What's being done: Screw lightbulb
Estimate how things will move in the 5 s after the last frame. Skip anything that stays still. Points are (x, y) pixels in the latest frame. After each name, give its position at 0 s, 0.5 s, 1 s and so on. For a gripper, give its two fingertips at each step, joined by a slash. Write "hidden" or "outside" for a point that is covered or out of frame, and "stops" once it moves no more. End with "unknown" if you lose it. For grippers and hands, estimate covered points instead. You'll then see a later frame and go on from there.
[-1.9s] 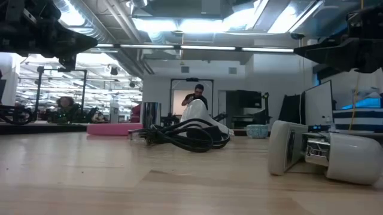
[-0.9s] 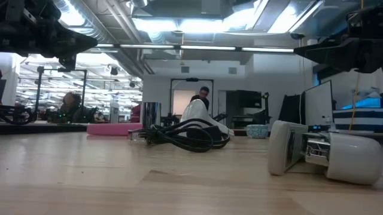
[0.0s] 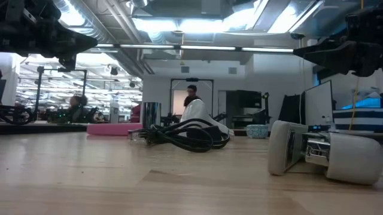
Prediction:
white lightbulb: (202, 120) (202, 120) (202, 120) (202, 120) (202, 120) (202, 120) (202, 120) (202, 120) (200, 120) (198, 119) (194, 118)
robot's left gripper: (96, 43)/(96, 43) (96, 43)/(96, 43) (96, 25)/(96, 25) (92, 4)/(92, 4) outside outside (106, 21)/(106, 20) (114, 50)/(114, 50) stops
robot's right gripper: (304, 57)/(294, 53) (304, 58)/(294, 52) (304, 40)/(296, 36) (309, 15)/(303, 16) outside/(310, 5) (287, 20)/(281, 27) (241, 55)/(232, 55) (224, 104)/(213, 98) (206, 119)/(196, 113) (210, 139)/(199, 133) (201, 133)/(196, 130)

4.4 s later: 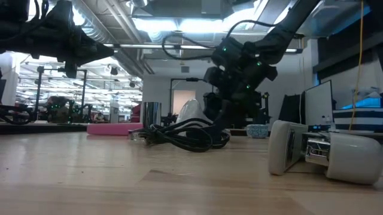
white lightbulb: (199, 119) (195, 118) (193, 118) (187, 109) (178, 90) (169, 71) (158, 58) (151, 51) (153, 64) (149, 64) (148, 62)
robot's left gripper: (114, 52)/(114, 52) (114, 52)/(114, 52) (114, 52)/(114, 52) (114, 52)/(114, 52) (114, 52)/(114, 52) (115, 59)/(115, 59) (128, 75)/(128, 75) (145, 69)/(145, 69) stops
robot's right gripper: (209, 134)/(198, 129) (202, 134)/(196, 130) (201, 133)/(195, 129) (195, 123)/(190, 120) (185, 98)/(180, 97) (175, 83)/(170, 82) (158, 64)/(156, 64) (156, 64)/(154, 64) (153, 86)/(151, 84) (147, 81)/(146, 79) (145, 82)/(144, 81)

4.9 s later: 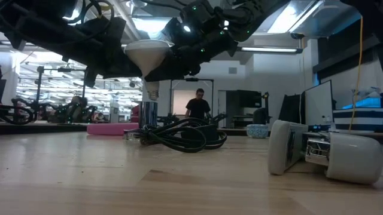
white lightbulb: (148, 63) (146, 61) (153, 57) (167, 50) hidden hidden (231, 27) (197, 51) (178, 56) (163, 60) (162, 64)
robot's left gripper: (144, 71)/(144, 70) (142, 67)/(142, 67) (142, 65)/(142, 65) (143, 63)/(143, 63) (142, 64)/(142, 64) (142, 65)/(142, 65) (144, 60)/(144, 60) (144, 57)/(144, 57) (145, 46)/(145, 46) (145, 38)/(145, 38) (142, 20)/(143, 20)
robot's right gripper: (145, 81)/(144, 80) (142, 80)/(142, 79) (143, 77)/(142, 77) (167, 63)/(165, 62) (207, 10)/(204, 10) (256, 8)/(251, 9) (223, 49)/(225, 51) (168, 57)/(170, 61) (159, 71)/(161, 73) (150, 73)/(153, 74) (151, 87)/(154, 87)

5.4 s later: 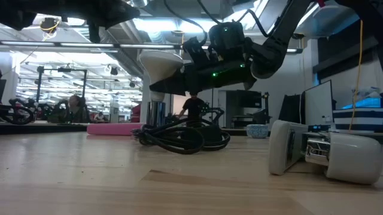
robot's left gripper: (139, 11)/(140, 11) (162, 23)/(162, 23) (170, 26)/(170, 26) (170, 28)/(170, 28) (168, 42)/(168, 42) (167, 50)/(167, 50) stops
robot's right gripper: (151, 87)/(154, 87) (152, 91)/(155, 90) (152, 90)/(155, 91) (147, 90)/(151, 91) (148, 92)/(152, 93) (149, 96)/(153, 96) (151, 100)/(155, 100) (151, 101)/(153, 100) (152, 104)/(154, 102) stops

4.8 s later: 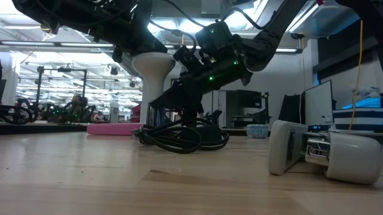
white lightbulb: (154, 76) (153, 76) (153, 76) (153, 76) (154, 76) (156, 76) (156, 76) (156, 76) (141, 80) (76, 97) (26, 112)
chrome lamp socket: (156, 121) (156, 121) (156, 121) (157, 121) (160, 121) stops
robot's left gripper: (167, 51)/(167, 51) (167, 51)/(167, 51) (167, 52)/(167, 52) (167, 51)/(167, 51) (172, 51)/(172, 51) (172, 52)/(172, 52) (172, 52)/(172, 52) (174, 49)/(174, 49) (174, 47)/(175, 47) (175, 39)/(175, 39) (169, 22)/(169, 22)
robot's right gripper: (152, 105)/(155, 102) (159, 118)/(161, 114) (159, 119)/(162, 114) (158, 117)/(161, 113) (155, 111)/(158, 108) (162, 117)/(166, 113) (169, 121)/(171, 117) (165, 122)/(166, 120) stops

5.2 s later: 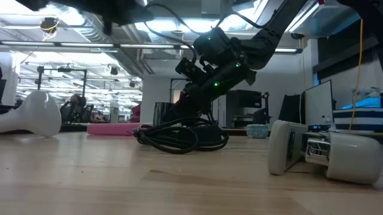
white lightbulb: (30, 115) (16, 114) (3, 112) hidden hidden hidden hidden hidden hidden hidden hidden
robot's left gripper: (151, 15)/(151, 15) (132, 11)/(132, 11) (131, 27)/(131, 27) (131, 26)/(131, 26) (125, 52)/(128, 51) (132, 39)/(138, 32) (128, 43)/(137, 36) (132, 49)/(136, 43) (126, 60)/(128, 56) (126, 59)/(129, 56) (124, 57)/(125, 51)
robot's right gripper: (164, 122)/(166, 119) (163, 121)/(165, 118) (164, 123)/(166, 118) (163, 123)/(166, 118) (163, 121)/(165, 116) (185, 91)/(183, 86) (187, 92)/(185, 86) (182, 85)/(182, 79) stops

